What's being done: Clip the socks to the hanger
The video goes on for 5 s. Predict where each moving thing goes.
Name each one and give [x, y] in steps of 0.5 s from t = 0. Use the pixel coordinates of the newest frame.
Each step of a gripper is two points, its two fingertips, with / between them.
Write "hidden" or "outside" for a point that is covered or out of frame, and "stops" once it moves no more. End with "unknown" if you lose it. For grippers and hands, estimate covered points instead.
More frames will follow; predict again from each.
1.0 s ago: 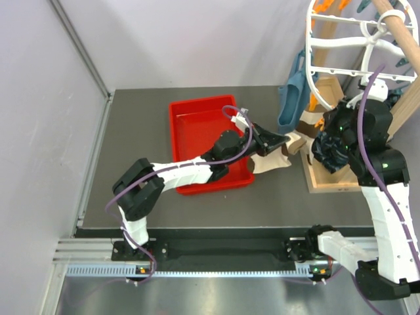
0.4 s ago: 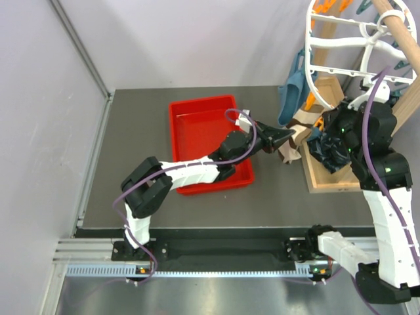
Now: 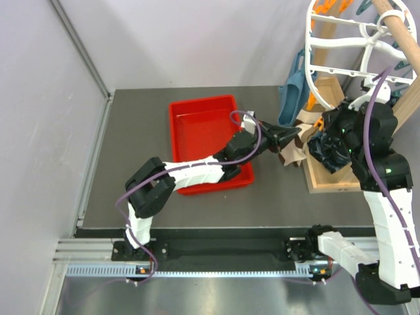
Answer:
brown and beige striped sock: [295, 145] [296, 145] [302, 147] [299, 145] [298, 145] [300, 144] [301, 143] [303, 143] [309, 145] [322, 148] [322, 148]
orange clothes clip: [320, 123] [320, 123] [319, 123] [319, 123] [319, 123] [318, 122] [319, 121] [321, 121] [328, 121] [342, 121] [342, 122]
robot's left gripper: [300, 129]/[300, 129] [300, 129]/[300, 129] [305, 134]/[305, 134] [302, 128]/[302, 128] [301, 126]/[301, 126] [305, 127]/[305, 127] [305, 126]/[305, 126] [307, 124]/[307, 124] [310, 126]/[306, 121] [312, 153]/[313, 140] [260, 153]/[270, 147]
robot's right gripper: [326, 113]/[326, 113] [325, 113]/[326, 113] [325, 113]/[325, 113] [325, 113]/[326, 113] [325, 113]/[325, 113] [324, 112]/[325, 112] [324, 112]/[324, 112] [320, 112]/[327, 114] [308, 123]/[329, 127] [311, 138]/[339, 142] [274, 162]/[294, 153]

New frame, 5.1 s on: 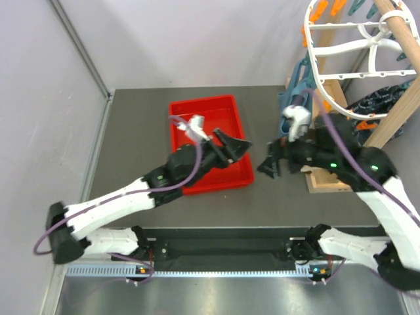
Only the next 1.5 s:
robot's left gripper: [239, 149]/[251, 144] [171, 178]/[183, 174] [191, 191]/[199, 191] [198, 190]/[197, 193]
robot's right gripper: [257, 168]/[276, 156] [235, 173]/[256, 165] [257, 190]/[271, 186] [250, 195]/[261, 193]

